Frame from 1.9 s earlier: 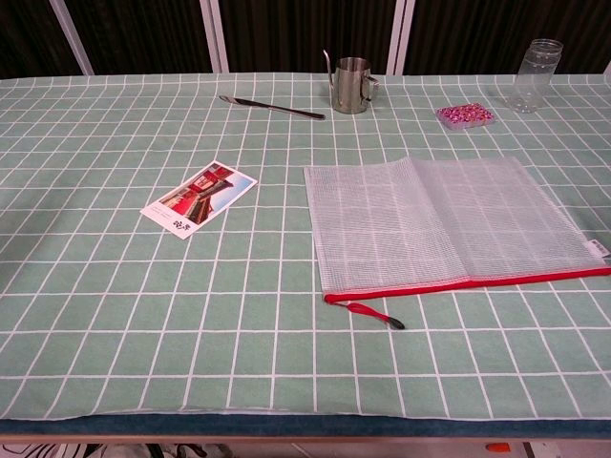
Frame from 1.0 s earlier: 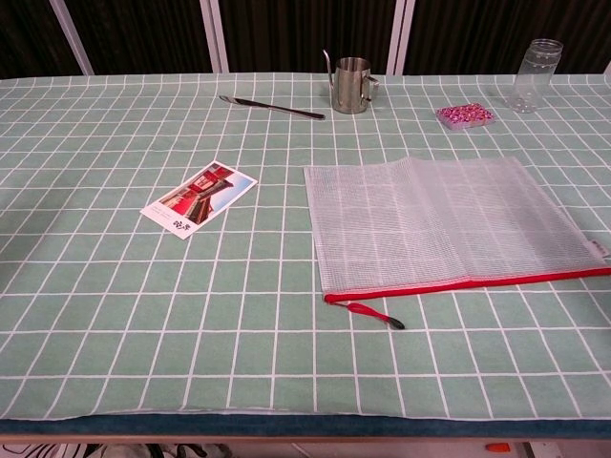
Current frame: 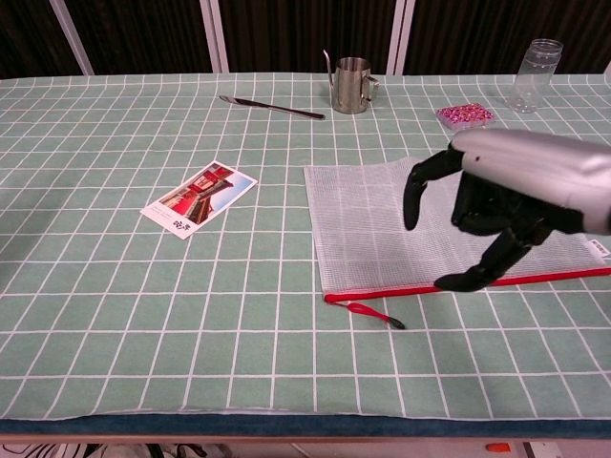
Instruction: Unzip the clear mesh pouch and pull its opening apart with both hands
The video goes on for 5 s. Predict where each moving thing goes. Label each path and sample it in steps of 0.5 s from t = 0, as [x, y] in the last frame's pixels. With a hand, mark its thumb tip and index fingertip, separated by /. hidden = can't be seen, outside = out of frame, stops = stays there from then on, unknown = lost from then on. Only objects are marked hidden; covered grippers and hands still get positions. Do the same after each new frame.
clear mesh pouch with red zipper: [442, 225] [442, 225] [442, 225] [442, 225] [442, 225] [442, 225] [443, 225] [444, 223] [447, 209] [448, 200] [447, 199]
left robot hand: outside outside outside outside outside outside outside outside [27, 106]/[0, 29] [178, 121]/[208, 64] [277, 155]/[308, 118]
right robot hand: [435, 283]/[410, 227] [390, 312]/[378, 277] [372, 313]/[366, 287] [369, 315]/[367, 295] [372, 318]/[374, 301] [373, 314]/[376, 304] [376, 310]/[378, 301] [371, 264]/[373, 256] [341, 188]/[342, 180] [328, 132]/[329, 123] [330, 110]/[332, 101]

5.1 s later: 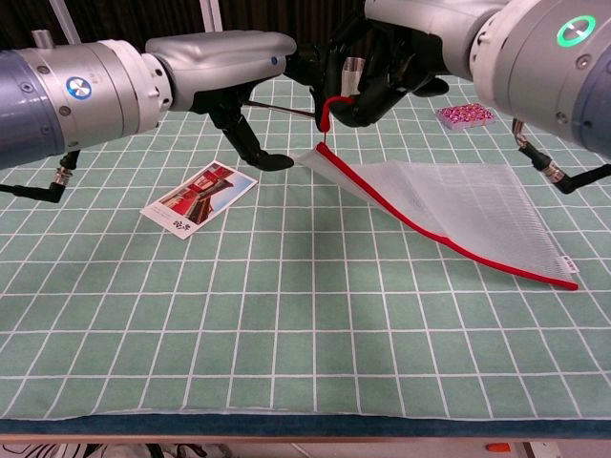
clear mesh pouch with red zipper: [447, 199] [446, 200] [446, 199] [444, 197] [440, 189] [429, 169] [410, 143] [385, 113] [356, 88] [338, 80] [341, 111]
left robot hand: [292, 162]/[320, 129] [310, 159]/[323, 139] [323, 159]/[331, 144] [327, 148]/[332, 138] [331, 125]/[335, 111] [346, 82]/[350, 67] [349, 40]/[354, 25] [306, 11]/[314, 7] [245, 0]/[254, 0] [196, 0]/[211, 0] [167, 13]/[197, 0]
right robot hand: [331, 107]/[333, 98] [340, 104]/[342, 95] [344, 101]/[346, 92] [354, 100]/[356, 91] [377, 97]/[379, 88] [408, 106]/[411, 97] [430, 117]/[433, 108] [481, 108]/[485, 99] [540, 78]/[545, 69] [578, 55]/[585, 43] [589, 55]/[606, 28]

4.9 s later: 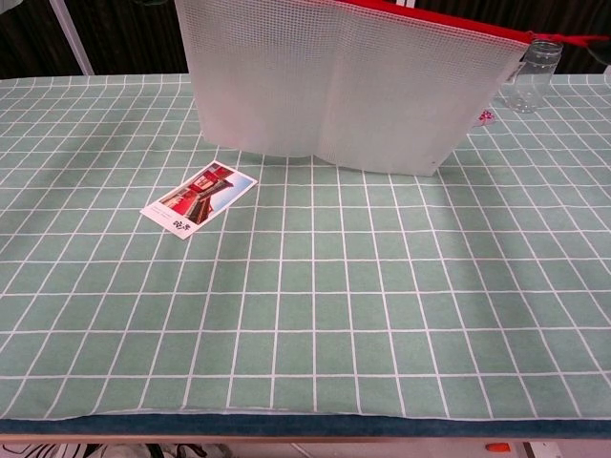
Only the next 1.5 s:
clear mesh pouch with red zipper: [335, 81] [363, 231] stops
left robot hand: [169, 0]/[200, 0] [158, 64]/[181, 0] [47, 107]/[24, 0] outside
right robot hand: [589, 48]/[605, 31] [591, 84]/[609, 19] outside outside

